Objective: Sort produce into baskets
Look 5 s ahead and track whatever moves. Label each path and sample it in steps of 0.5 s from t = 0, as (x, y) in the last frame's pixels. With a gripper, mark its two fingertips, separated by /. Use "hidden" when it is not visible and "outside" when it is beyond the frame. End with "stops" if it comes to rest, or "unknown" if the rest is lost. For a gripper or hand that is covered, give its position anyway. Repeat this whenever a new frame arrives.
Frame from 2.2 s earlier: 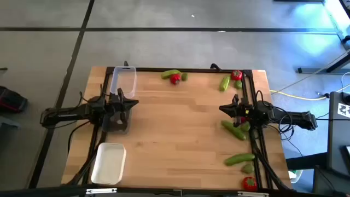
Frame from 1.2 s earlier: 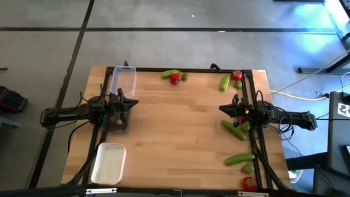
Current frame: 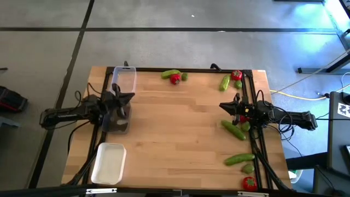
red tomato: (175, 79) (175, 79) (175, 79) (175, 79) (175, 79) hidden hidden hidden (175, 78) (174, 77) (158, 71)
robot's left gripper: (134, 94)/(134, 94) (137, 87)/(137, 87) (153, 72)/(153, 72) (167, 65)/(169, 67) (171, 61)/(178, 67) (171, 61)/(178, 68) (172, 69)/(178, 75) (174, 74)/(179, 80) (172, 77)/(177, 83) (172, 76)/(177, 81) (158, 65)/(163, 71)
robot's right gripper: (220, 105)/(220, 104) (222, 100)/(222, 99) (223, 96)/(224, 96) (223, 98)/(223, 98) (222, 99)/(222, 99) stops

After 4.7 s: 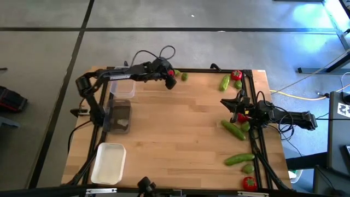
red tomato: (170, 74) (149, 68) (132, 67) (126, 78) (123, 83) (122, 86) stops
robot's left gripper: (168, 71)/(173, 76) (146, 61)/(152, 67) (127, 64)/(135, 68) (123, 74)/(130, 78) (122, 78)/(129, 82) (120, 78)/(130, 82) (122, 79)/(132, 84) (136, 77)/(145, 83) (149, 73)/(157, 78) (155, 68)/(163, 73) (165, 66)/(173, 72)

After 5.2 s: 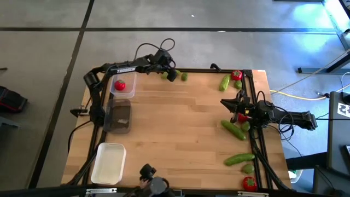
short green cucumber: (171, 74) (171, 74) (171, 74) (171, 74) (174, 74) (171, 73) (159, 81) hidden hidden hidden hidden
robot's left gripper: (168, 66)/(175, 72) (166, 69)/(172, 76) (164, 69)/(169, 77) (163, 72)/(166, 78) (168, 73)/(170, 77) (162, 74)/(164, 78) (146, 84)/(150, 88) (129, 98)/(133, 102) (121, 109)/(125, 113) (110, 116)/(115, 119) (113, 117)/(118, 120)

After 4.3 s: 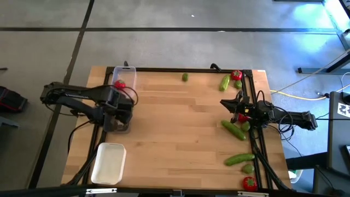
robot's left gripper: (114, 114)/(118, 117) (112, 117)/(117, 120) (113, 117)/(119, 120) (116, 115)/(123, 120) (142, 109)/(146, 116) (160, 105)/(161, 114) stops
robot's right gripper: (221, 101)/(221, 101) (221, 102)/(221, 102) (220, 102)/(221, 102) (221, 102)/(221, 102) (223, 99)/(223, 98) (221, 93)/(221, 93) (215, 84)/(215, 83) (220, 74)/(220, 74) (224, 77)/(231, 74) (223, 79)/(231, 75) (222, 81)/(230, 78)

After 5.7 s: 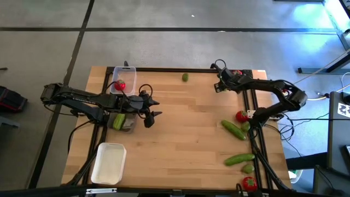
short green cucumber: (224, 83) (218, 83) (213, 83) (192, 94) (183, 101) (181, 107) (180, 108) (177, 108) (161, 109) (144, 110) (132, 110)
robot's left gripper: (160, 104)/(162, 112) (160, 104)/(162, 112) (160, 104)/(162, 112) (162, 103)/(165, 112) (173, 102)/(175, 110) (177, 103)/(178, 111) (181, 105)/(181, 113) (181, 106)/(181, 113) (168, 105)/(168, 111) (144, 107)/(146, 111) (128, 110)/(132, 114)
robot's right gripper: (222, 84)/(231, 82) (219, 88)/(226, 86) (213, 89)/(216, 87) (194, 101)/(195, 97) (185, 108)/(185, 103) (183, 114)/(182, 108) (182, 114)/(182, 109) (183, 116)/(182, 107) (196, 121)/(195, 111) stops

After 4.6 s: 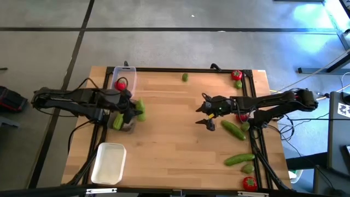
short green cucumber: (141, 110) (130, 110) (125, 115) (125, 117) (126, 118) stops
robot's left gripper: (140, 108)/(142, 113) (127, 109)/(132, 112) (126, 110)/(131, 114) (126, 112)/(132, 116) (125, 111)/(132, 117) (132, 109)/(138, 115) (152, 106)/(156, 113) (154, 108)/(158, 115) stops
robot's right gripper: (196, 121)/(196, 112) (195, 121)/(196, 111) (195, 121)/(195, 111) (195, 121)/(195, 111) (195, 121)/(195, 111) (195, 118)/(196, 109) (193, 104)/(197, 95) (191, 94)/(197, 85) (191, 82)/(199, 74) (185, 78)/(192, 71) (183, 77)/(190, 70)

